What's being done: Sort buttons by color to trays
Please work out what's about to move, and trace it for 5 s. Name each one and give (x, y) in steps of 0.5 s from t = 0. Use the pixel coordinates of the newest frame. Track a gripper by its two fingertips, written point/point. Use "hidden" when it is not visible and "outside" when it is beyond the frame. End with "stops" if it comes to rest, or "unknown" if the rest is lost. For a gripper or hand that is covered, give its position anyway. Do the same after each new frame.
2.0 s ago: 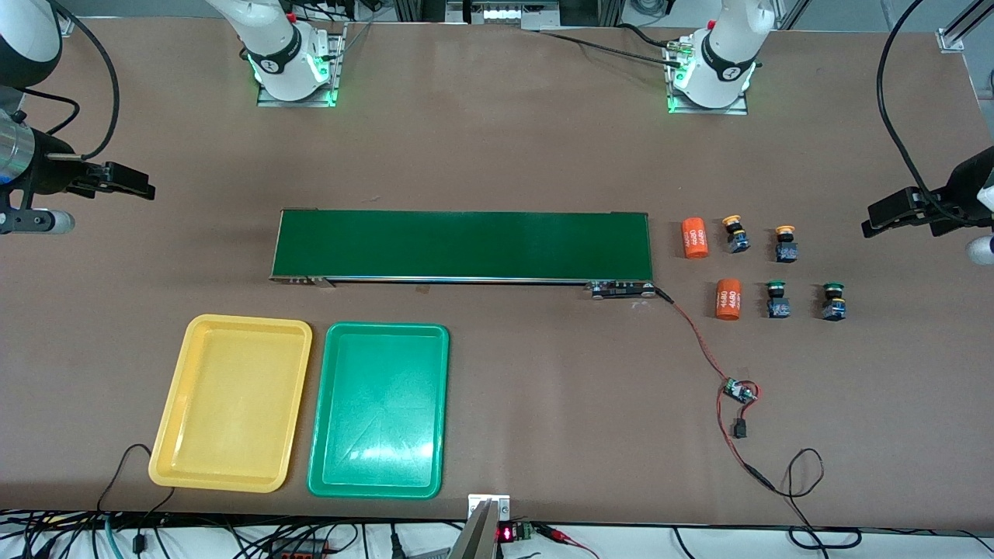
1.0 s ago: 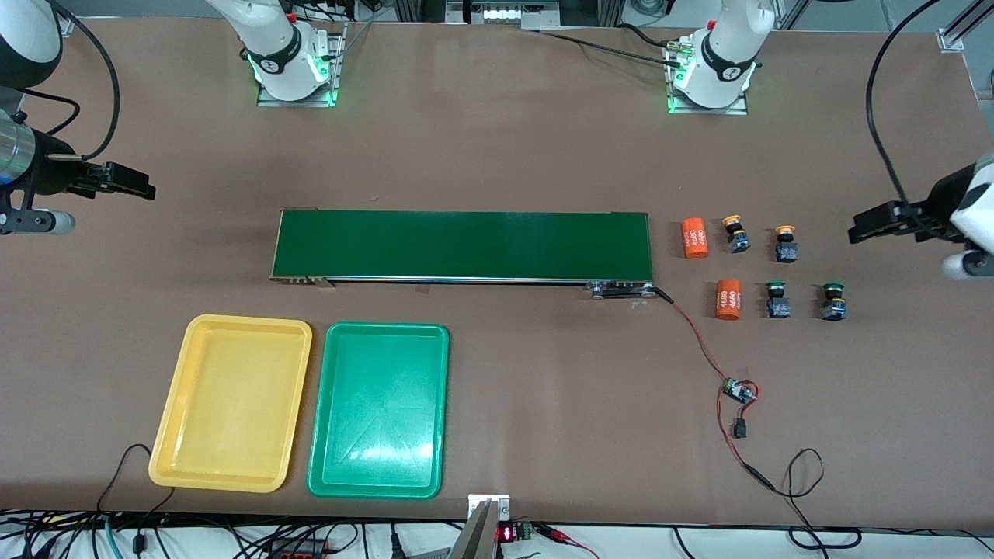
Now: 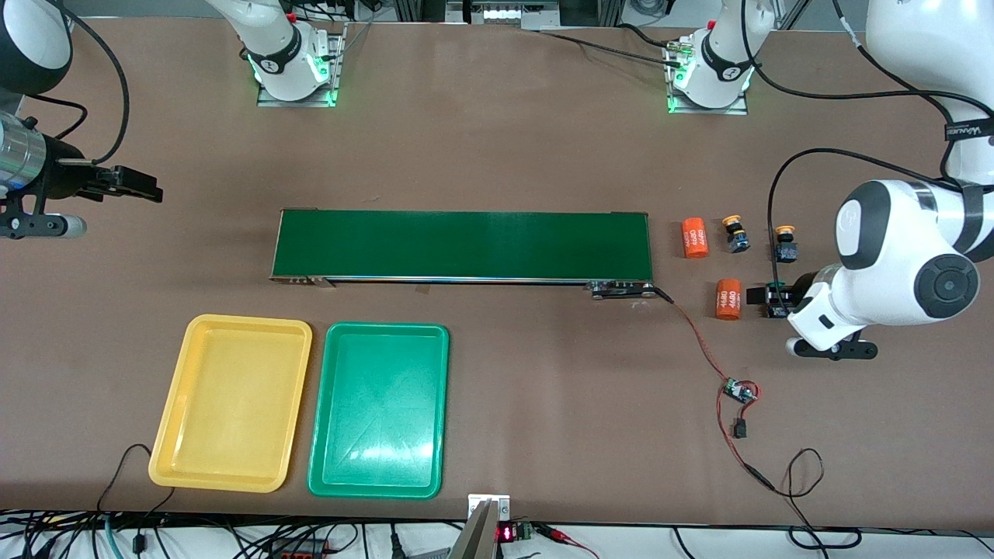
orange cylinder: (728, 298) (728, 298) (728, 298) (728, 298) (730, 300) (720, 285) hidden hidden (629, 248) (622, 249) (613, 250)
robot's left gripper: (750, 299)/(797, 300) (726, 298)/(770, 307) (728, 299)/(767, 310) (714, 294)/(751, 306) (714, 297)/(736, 304) (721, 291)/(741, 302) (675, 245)/(689, 264) (653, 234)/(658, 257) (628, 236)/(629, 258) (619, 243)/(619, 264) (627, 237)/(629, 279)

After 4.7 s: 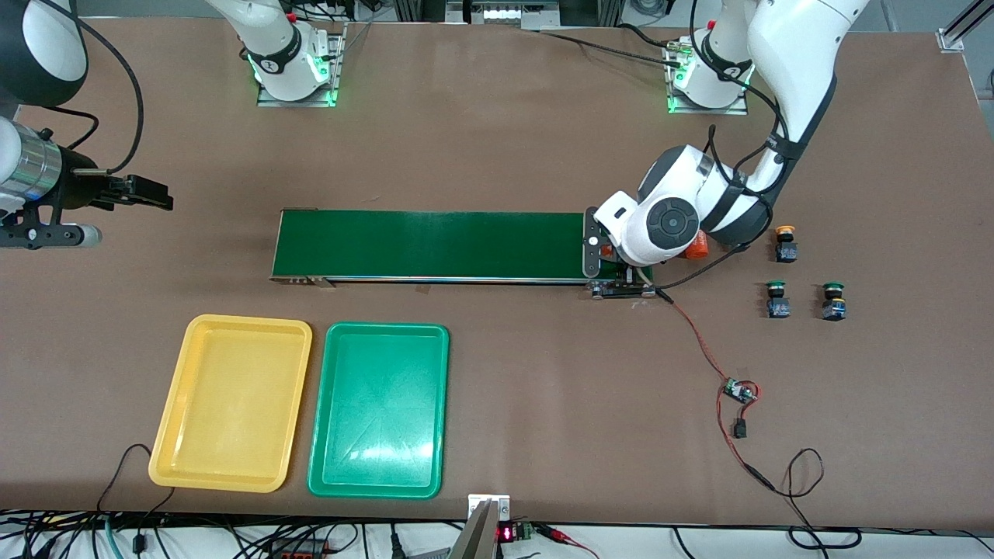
orange cylinder: (618, 250) (609, 250) (599, 250) (590, 250) (581, 249) (572, 248) (562, 248) (552, 248) (543, 248) (534, 247) (524, 247)
green-capped push button: (777, 300) (777, 300) (777, 300) (777, 300) (777, 300) (775, 299) (767, 291) (734, 276) hidden hidden hidden
robot's left gripper: (616, 239)/(616, 269) (679, 250)/(690, 295) (785, 267)/(815, 303) (771, 280)/(813, 291) (763, 299)/(802, 303) (762, 301)/(792, 304) (764, 298)/(780, 299) (725, 273)/(743, 279) (652, 250)/(669, 258) (607, 242)/(624, 249) (597, 242)/(614, 248)

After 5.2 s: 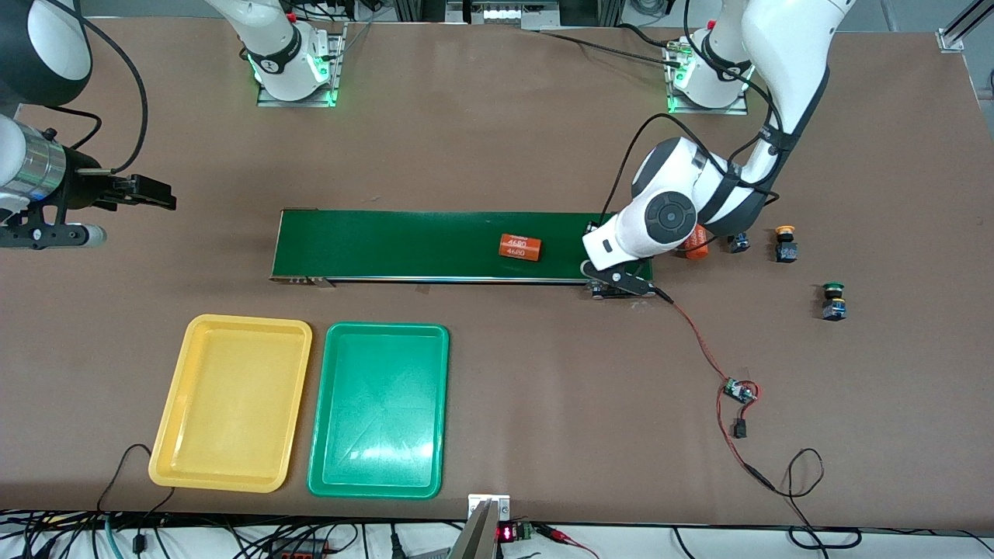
orange cylinder: (519, 247) (510, 247) (501, 245) (492, 245) (481, 245) (473, 245) (463, 245) (454, 245) (444, 245) (435, 245) (425, 244)
green-capped push button: hidden (595, 245) (585, 244) (575, 244) (565, 244) (556, 244) (547, 244) (538, 244) (528, 244) (519, 244) (510, 244)
orange cylinder: (694, 238) hidden (694, 238) (694, 238) (694, 238) (694, 238) (694, 240) (692, 245) (677, 244) (660, 240) (645, 233)
robot's left gripper: (592, 240)/(620, 250) (640, 244)/(682, 257) (706, 252)/(746, 266) (700, 247)/(738, 255) (688, 241)/(725, 243) (683, 237)/(719, 238) (679, 233)/(707, 235) (680, 241)/(700, 242) (670, 235)/(690, 244) (656, 224)/(670, 242) (641, 218)/(649, 239)
robot's right gripper: (118, 205)/(172, 204) (118, 205)/(172, 205) (147, 201)/(200, 197) (207, 198)/(261, 197) (248, 189)/(300, 191) (282, 181)/(334, 181) (288, 187)/(339, 186) (323, 191)/(370, 193) (324, 192)/(371, 195) (348, 183)/(395, 187) (377, 195)/(421, 197)

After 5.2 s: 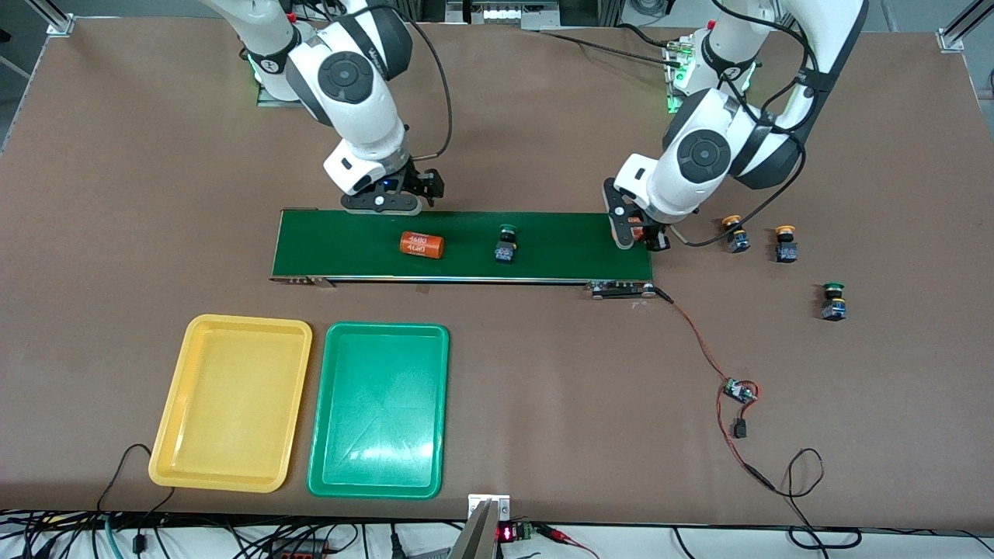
orange cylinder: (421, 244) (412, 244) (403, 244) (392, 244) (382, 244) (372, 244) (363, 244) (353, 244) (343, 244) (337, 244) hidden
green-capped push button: (506, 244) (495, 244) (487, 244) (476, 244) (467, 242) (459, 242) (451, 241) (444, 241) hidden (359, 331) (351, 388)
orange cylinder: (638, 230) (622, 234) (614, 239) (605, 238) (596, 238) (587, 238) (577, 239) (568, 239) (559, 239) (548, 239) (539, 239)
yellow-capped push button: (735, 233) (735, 233) (735, 233) hidden (735, 233) (735, 233) (735, 233) (735, 233) (734, 234) (720, 248) (644, 232)
robot's left gripper: (635, 219)/(642, 240) (625, 223)/(627, 244) (623, 224)/(625, 255) (699, 251)/(719, 292) (748, 254)/(785, 279) (732, 252)/(773, 257) (734, 253)/(772, 255) (726, 245)/(758, 245) (727, 243)/(740, 243) (712, 260)/(727, 262) (637, 244)/(652, 246)
robot's right gripper: (385, 202)/(429, 203) (397, 206)/(440, 208) (402, 209)/(445, 211) (409, 239)/(452, 242) (422, 249)/(464, 252) (422, 250)/(463, 254) (420, 238)/(459, 246) (433, 238)/(449, 241) (392, 272)/(408, 274) (351, 341)/(368, 341) (349, 384)/(364, 383)

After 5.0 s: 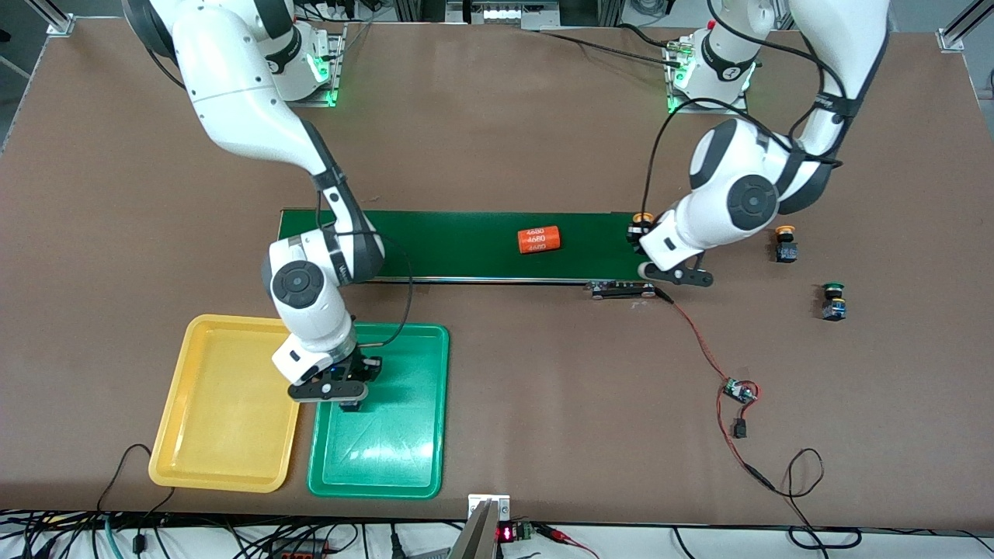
orange cylinder: hidden (313, 244) (304, 244) (294, 244) (283, 247) (271, 250) (249, 255) (235, 250) stops
orange cylinder: (539, 239) (528, 239) (518, 239) (509, 239) (500, 239) (490, 239) (481, 239) (475, 239) hidden hidden hidden
yellow-capped push button: (641, 231) (630, 235) (622, 242) (613, 247) (603, 247) (593, 247) (583, 247) (573, 247) (564, 247) (555, 247) (546, 246)
yellow-capped push button: (786, 244) (786, 244) (786, 244) (786, 244) (786, 244) (786, 244) (786, 244) (786, 244) (789, 247) (787, 253) (727, 257)
robot's left gripper: (636, 243)/(650, 245) (620, 247)/(635, 249) (614, 253)/(631, 255) (631, 261)/(673, 265) (735, 263)/(773, 261) (763, 251)/(802, 249) (771, 251)/(810, 251) (771, 246)/(808, 251) (774, 242)/(791, 244) (782, 253)/(799, 256) (715, 263)/(734, 267)
robot's right gripper: (348, 385)/(363, 384) (335, 396)/(350, 396) (334, 395)/(363, 393) (328, 378)/(373, 378) (338, 321)/(386, 322) (373, 274)/(421, 277) (410, 247)/(458, 251) (440, 247)/(485, 251) (444, 250)/(488, 254) stops

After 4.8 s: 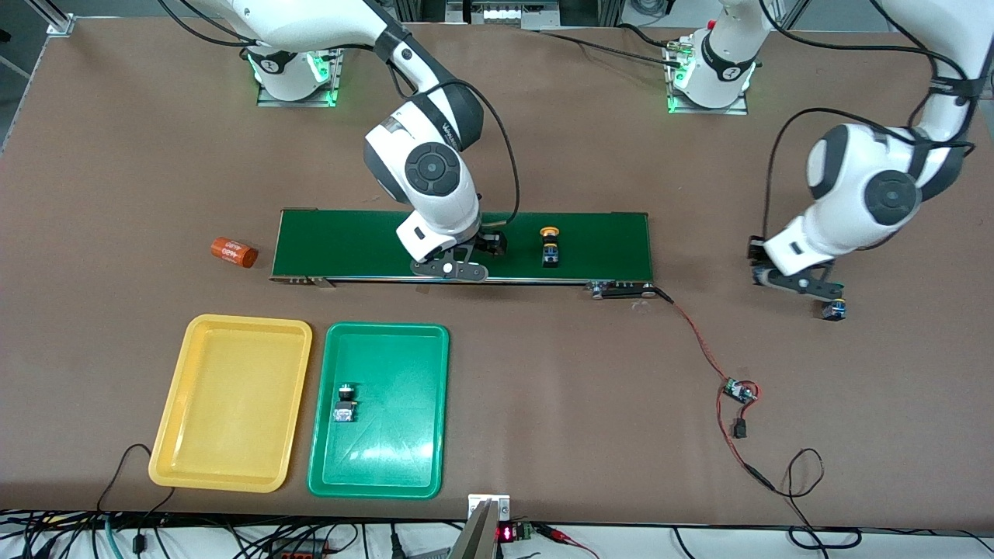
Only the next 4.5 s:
orange cylinder: hidden hidden hidden (415, 239) (409, 239) (400, 238) (389, 238) (381, 238) (372, 237) (364, 236)
yellow-capped push button: (550, 247) (540, 246) (531, 245) (522, 245) (513, 245) (504, 245) (494, 245) (487, 245) hidden hidden
yellow-capped push button: (761, 261) (680, 251) (639, 250) (617, 252) (606, 253) (601, 252) (591, 252) (583, 252) (573, 252) (563, 252)
robot's left gripper: (752, 263)/(771, 267) (661, 252)/(679, 255) (625, 256)/(643, 258) (605, 252)/(621, 256) (599, 249)/(616, 252) (598, 251)/(630, 257) (711, 272)/(752, 266) (767, 282)/(808, 272) (801, 287)/(842, 288) (824, 297)/(864, 307)
robot's right gripper: (446, 248)/(490, 254) (449, 246)/(492, 252) (450, 245)/(493, 251) (455, 249)/(498, 254) (457, 246)/(501, 250) (458, 246)/(500, 250) (458, 245)/(501, 250) (460, 244)/(501, 248) (470, 252)/(486, 254) (402, 279)/(419, 281)

